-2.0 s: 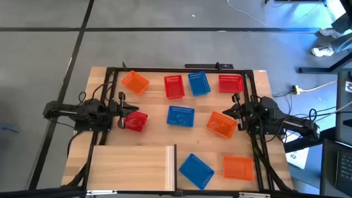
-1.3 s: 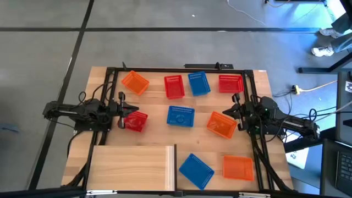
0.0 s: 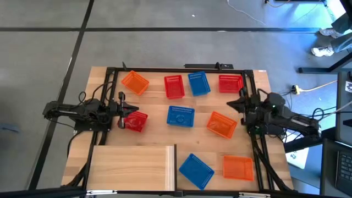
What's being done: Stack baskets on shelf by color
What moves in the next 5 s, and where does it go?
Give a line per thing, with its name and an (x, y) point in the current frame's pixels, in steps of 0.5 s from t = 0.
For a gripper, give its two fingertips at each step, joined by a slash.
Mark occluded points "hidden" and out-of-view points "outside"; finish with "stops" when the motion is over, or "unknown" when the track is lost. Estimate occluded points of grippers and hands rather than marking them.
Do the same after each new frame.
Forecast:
red plastic basket: (231, 84) (231, 84) (231, 84) (231, 84) (231, 84) (231, 84) (231, 84) (230, 83) (221, 79) (208, 80) (201, 82)
robot's left gripper: (139, 108)/(139, 109) (139, 108)/(139, 109) (138, 107)/(138, 108) (134, 106)/(134, 106) (134, 103)/(134, 104) (135, 104)/(135, 104) (135, 104)/(135, 104) (135, 104)/(135, 104) (135, 103)/(135, 104) (134, 96)/(135, 98) (133, 91)/(134, 94)
robot's right gripper: (226, 103)/(226, 103) (224, 93)/(224, 93) (218, 91)/(219, 91) (221, 88)/(224, 87) (220, 86)/(224, 85) (218, 87)/(222, 86) (218, 88)/(221, 87) (223, 90)/(223, 90) (218, 86)/(218, 86) (207, 94)/(207, 93) (204, 95)/(204, 95)

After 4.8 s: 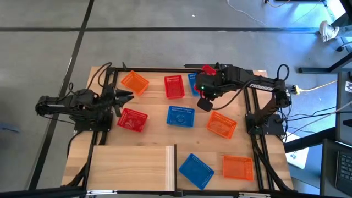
red plastic basket: (206, 80) (194, 83) (182, 86) (173, 90) (172, 91) (171, 92) (170, 93) (170, 94) (171, 95) (170, 97) (168, 98)
robot's left gripper: (133, 92)/(134, 96) (131, 89)/(131, 93) (128, 81)/(128, 86) (145, 96)/(145, 102) (159, 100)/(158, 105) (159, 93)/(159, 98) (161, 96)/(160, 101) (161, 97)/(160, 102) (165, 99)/(164, 104) (164, 102)/(164, 102) (163, 103)/(163, 103)
robot's right gripper: (206, 95)/(206, 95) (198, 99)/(198, 99) (190, 97)/(190, 97) (188, 100)/(188, 100) (188, 101)/(188, 101) (187, 101)/(187, 101) (186, 102)/(186, 102) (186, 102)/(186, 102) (186, 103)/(186, 103) (184, 103)/(183, 101) (183, 105)/(179, 100)

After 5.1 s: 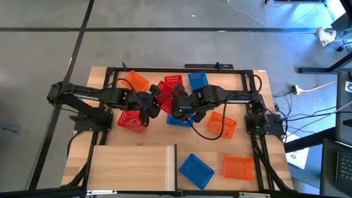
red plastic basket: (168, 98) (163, 96) (154, 96) (141, 119) (128, 144) (113, 158) (107, 165) (108, 167) stops
robot's left gripper: (163, 103)/(163, 103) (158, 102)/(158, 102) (148, 103)/(148, 103) (133, 129)/(133, 129) (117, 153)/(117, 153) (99, 162)/(99, 162) (97, 165)/(97, 165) (99, 166)/(99, 166) (99, 166)/(99, 166) (102, 164)/(99, 165) (98, 169)/(95, 170)
robot's right gripper: (183, 105)/(179, 100) (181, 111)/(177, 106) (183, 115)/(181, 109) (194, 116)/(192, 108) (198, 116)/(197, 109) (196, 118)/(196, 110) (195, 120)/(195, 112) stops

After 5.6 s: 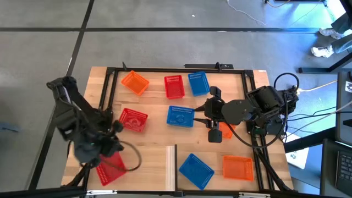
red plastic basket: (110, 166) (108, 166) (107, 167) (104, 167) stops
robot's left gripper: (125, 148)/(124, 149) (131, 158)/(131, 158) (128, 166)/(128, 166) (119, 172)/(119, 172) (126, 170)/(126, 170) (144, 120)/(144, 121) (143, 100)/(143, 100) (141, 95)/(141, 95) (141, 95)/(141, 95) (141, 95)/(141, 95) (144, 97)/(145, 101)
robot's right gripper: (193, 120)/(194, 112) (193, 120)/(194, 112) (195, 120)/(195, 112) (195, 120)/(195, 112) (196, 120)/(197, 112) (201, 114)/(202, 108) (194, 119)/(193, 114) (189, 127)/(188, 122) (190, 129)/(189, 124) (188, 127)/(188, 125) (187, 126)/(187, 126)

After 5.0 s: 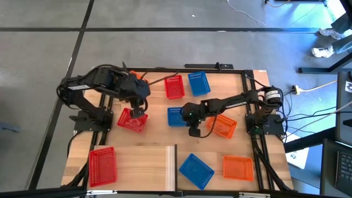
blue plastic basket: (181, 117) (181, 109) (178, 107) (175, 109) (175, 109) (175, 108) (175, 108) (173, 109) (162, 120) (151, 131) (142, 142)
robot's left gripper: (144, 97)/(145, 101) (146, 98)/(146, 102) (151, 108)/(149, 111) (161, 112)/(158, 115) (162, 113)/(159, 116) (163, 111)/(160, 113) (163, 112)/(163, 112) (162, 114)/(162, 114) (150, 116)/(150, 116) (140, 124)/(140, 124) (138, 163)/(138, 163)
robot's right gripper: (187, 126)/(187, 126) (187, 119)/(187, 119) (189, 115)/(189, 115) (186, 115)/(186, 115) (186, 115)/(186, 115) (186, 115)/(186, 115) (187, 115)/(187, 115) (183, 118)/(181, 114) (185, 126)/(183, 121) (193, 133)/(192, 128) (195, 128)/(193, 122)

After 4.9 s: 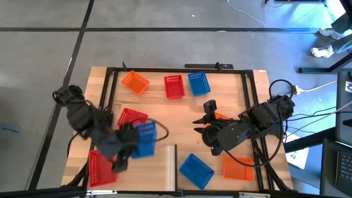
blue plastic basket: (142, 140) (138, 148) (133, 156) (129, 162) (129, 165) (129, 168) stops
robot's left gripper: (140, 156)/(140, 156) (132, 175)/(132, 175) (128, 182)/(128, 182) (127, 180)/(127, 180) (129, 183)/(129, 183) (130, 185)/(130, 188) (128, 186)/(128, 190) (134, 177)/(134, 182) (150, 136)/(152, 140) (143, 98)/(145, 100) (131, 84)/(133, 86)
robot's right gripper: (195, 129)/(193, 123) (194, 123)/(193, 116) (193, 122)/(193, 115) (193, 122)/(193, 115) (193, 122)/(193, 116) (193, 122)/(193, 116) (193, 122)/(193, 116) (197, 120)/(198, 114) (210, 125)/(210, 119) (219, 110)/(221, 106) (215, 125)/(218, 123)

